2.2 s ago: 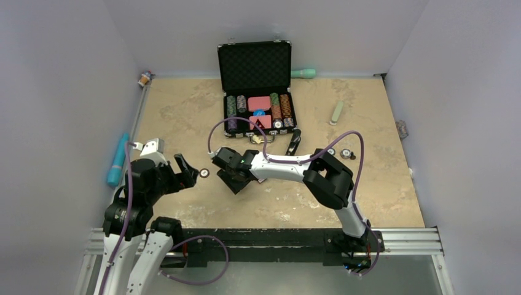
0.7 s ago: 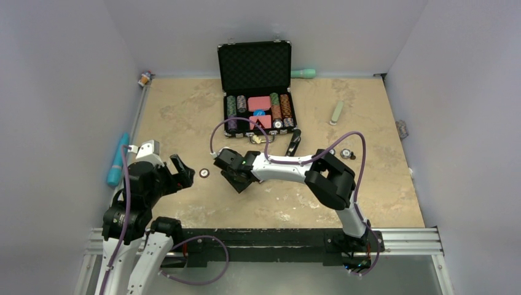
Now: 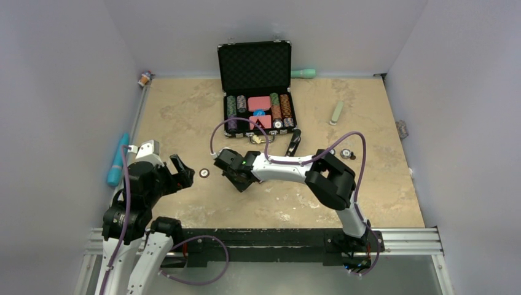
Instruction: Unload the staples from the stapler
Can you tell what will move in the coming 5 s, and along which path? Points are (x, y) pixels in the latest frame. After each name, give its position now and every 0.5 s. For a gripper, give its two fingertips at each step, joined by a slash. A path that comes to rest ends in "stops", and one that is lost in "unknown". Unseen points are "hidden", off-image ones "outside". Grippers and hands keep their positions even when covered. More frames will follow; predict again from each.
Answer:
robot's left gripper: (170, 176)/(192, 170) (170, 177)/(192, 171) (170, 177)/(192, 171) (170, 177)/(192, 171) (170, 177)/(192, 171) (170, 177)/(192, 171) (170, 177)/(192, 171) (172, 176)/(194, 170) (205, 164)/(226, 163) (236, 149)/(252, 153) (240, 159)/(250, 162)
robot's right gripper: (242, 186)/(244, 184) (239, 177)/(242, 174) (245, 161)/(248, 159) (251, 163)/(253, 161) (250, 163)/(252, 162) (249, 164)/(253, 161) (248, 163)/(252, 160) (246, 152)/(258, 146) (269, 159)/(284, 155) (282, 161)/(296, 159) (285, 162)/(299, 160)

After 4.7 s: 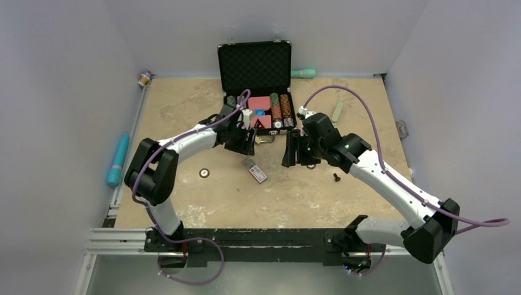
small red and white staple box: (256, 170) (256, 170) (256, 170) (257, 169) (251, 180) (242, 199) (241, 204) stops
robot's left gripper: (241, 150)/(254, 153) (241, 160)/(250, 162) (244, 159)/(248, 160) (245, 162)/(245, 162) (238, 169)/(238, 169) (226, 197)/(226, 197) (217, 193)/(217, 193) (216, 199)/(216, 199) (224, 197)/(224, 197) (229, 198)/(229, 198) (229, 199)/(229, 199)
robot's right gripper: (284, 161)/(298, 159) (285, 162)/(299, 161) (285, 163)/(299, 161) (285, 163)/(299, 162) (283, 166)/(296, 165) (276, 183)/(287, 182) (269, 194)/(274, 194) (268, 206)/(268, 206) (262, 208)/(262, 208) (258, 208)/(258, 208) (256, 209)/(256, 209)

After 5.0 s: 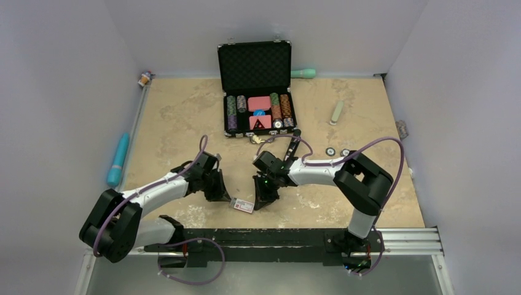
small red and white staple box: (242, 205) (241, 206) (239, 206) (239, 206) (239, 206) (239, 206) (239, 206) (244, 200) (255, 192) (259, 192) (259, 192)
robot's left gripper: (229, 199)/(229, 199) (229, 200)/(229, 200) (229, 201)/(229, 201) (229, 201)/(229, 201) (210, 193)/(224, 188) (183, 190)/(200, 186) (176, 190)/(194, 186) stops
robot's right gripper: (256, 209)/(256, 209) (254, 208)/(254, 208) (252, 207)/(252, 207) (252, 206)/(252, 206) (248, 185)/(259, 179) (244, 193)/(257, 183) (236, 225)/(239, 221) (231, 212)/(233, 210) (245, 186)/(247, 185) (230, 165)/(242, 156) (260, 135)/(284, 125)

